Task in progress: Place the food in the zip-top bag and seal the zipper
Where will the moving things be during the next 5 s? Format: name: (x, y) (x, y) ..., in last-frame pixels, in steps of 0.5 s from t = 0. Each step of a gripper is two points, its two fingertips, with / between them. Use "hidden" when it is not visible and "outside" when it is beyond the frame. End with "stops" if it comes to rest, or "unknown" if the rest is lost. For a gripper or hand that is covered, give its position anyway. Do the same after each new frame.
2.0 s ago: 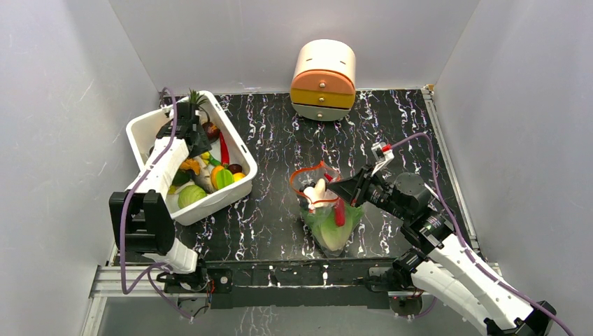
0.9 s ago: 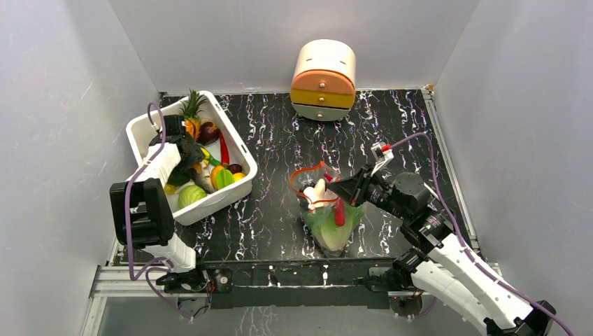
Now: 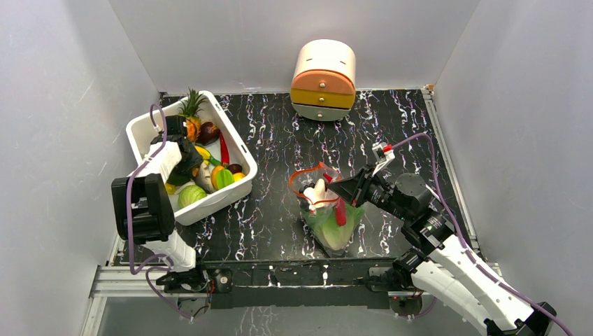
orange knobbly toy food piece: (190, 168) (187, 165) (197, 154) (241, 143) (283, 153) (304, 181) (308, 186) (312, 186) stops
red toy chili pepper: (338, 203) (338, 203) (338, 203) (337, 203) (334, 201) (333, 201) (333, 206) (329, 210) stops
white toy mushroom: (316, 194) (316, 194) (315, 194) (314, 193) (310, 192) (311, 191) (314, 195) (313, 196) (311, 195) (306, 193) (304, 196)
robot's left gripper: (193, 169)/(198, 166) (191, 169)/(196, 166) (192, 151)/(196, 148) (230, 146)/(235, 144) (275, 155)/(279, 155) (303, 185)/(306, 185) (306, 193)/(309, 194) (311, 190)/(314, 190) (313, 194)/(319, 195) (308, 186)/(318, 188) (290, 168)/(297, 176)
robot's right gripper: (329, 185)/(329, 185) (328, 185)/(328, 185) (327, 184)/(327, 184) (326, 181)/(326, 181) (322, 180)/(322, 180) (321, 178)/(321, 178) (317, 180)/(317, 180) (312, 179)/(312, 179) (312, 177)/(312, 177) (316, 174)/(316, 174) (319, 180)/(319, 180)

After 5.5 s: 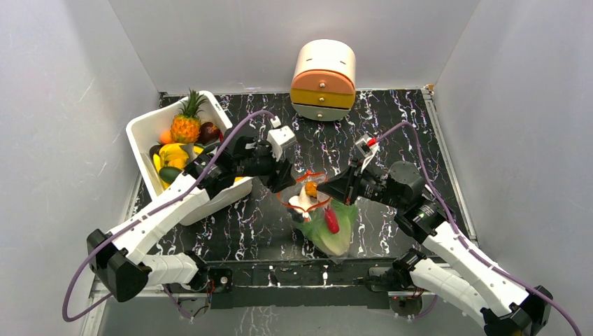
orange knobbly toy food piece: (311, 189) (312, 186) (314, 183) (309, 172) (300, 157) (296, 150) (294, 149) (292, 149) (292, 149) (293, 149) (302, 153)
clear zip-top bag with orange zipper: (322, 213) (318, 209) (313, 204) (308, 192) (301, 176) (296, 169) (295, 168) (293, 168) (292, 167) (291, 167) (298, 174)
green toy lettuce: (331, 229) (324, 226) (321, 223) (311, 211) (297, 195) (290, 187) (289, 187) (288, 187) (288, 187) (289, 188) (298, 199)
red toy chili pepper: (330, 216) (328, 213) (327, 209) (322, 196) (311, 177) (305, 168) (304, 167) (303, 167) (304, 168) (304, 169) (309, 176)
white toy mushroom: (302, 200) (301, 197) (303, 193) (300, 181) (295, 165) (291, 156) (290, 156) (289, 155) (290, 154) (290, 154) (295, 161)
dark toy grapes: (296, 213) (294, 207) (292, 201) (290, 188) (286, 171) (283, 162) (282, 161) (282, 162) (284, 166) (286, 170) (290, 177)
robot's left gripper: (288, 168)/(297, 181) (293, 185)/(295, 189) (295, 182)/(295, 182) (296, 170)/(296, 170) (282, 153)/(282, 153) (276, 149)/(276, 149) (276, 149)/(276, 149) (276, 149)/(276, 149) (278, 149)/(278, 149) (272, 140)/(286, 146) (301, 159)/(300, 181)
robot's right gripper: (317, 186)/(317, 186) (314, 188)/(314, 188) (316, 183)/(318, 181) (323, 179)/(335, 173) (327, 176)/(337, 169) (325, 177)/(337, 168) (321, 190)/(328, 182) (313, 186)/(322, 175) (317, 178)/(318, 177) (319, 182)/(319, 182) (316, 189)/(316, 189)

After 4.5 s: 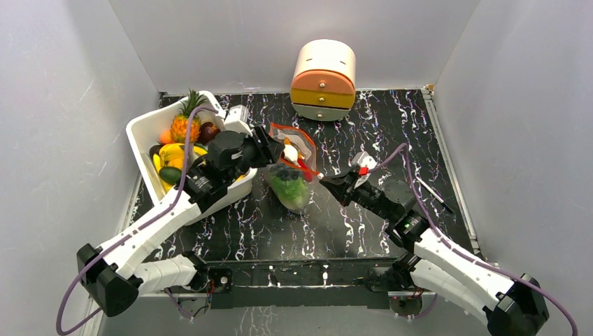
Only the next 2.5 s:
clear zip-top bag with orange zipper: (291, 166) (298, 173) (297, 180) (293, 183) (289, 187) (286, 190)
green toy lettuce: (288, 187) (297, 198) (299, 202) (301, 201) (303, 199) (305, 198)
white toy mushroom: (290, 153) (294, 160) (295, 172) hidden hidden hidden
dark toy grapes: (285, 169) (290, 177) hidden hidden hidden (273, 192)
robot's left gripper: (273, 146)/(284, 144) (289, 150)/(294, 171) (311, 173)/(307, 189) (315, 184)/(311, 195) (315, 186)/(314, 190) (315, 187)/(315, 187)
robot's right gripper: (320, 179)/(320, 179) (318, 185)/(318, 185) (315, 192)/(315, 192) stops

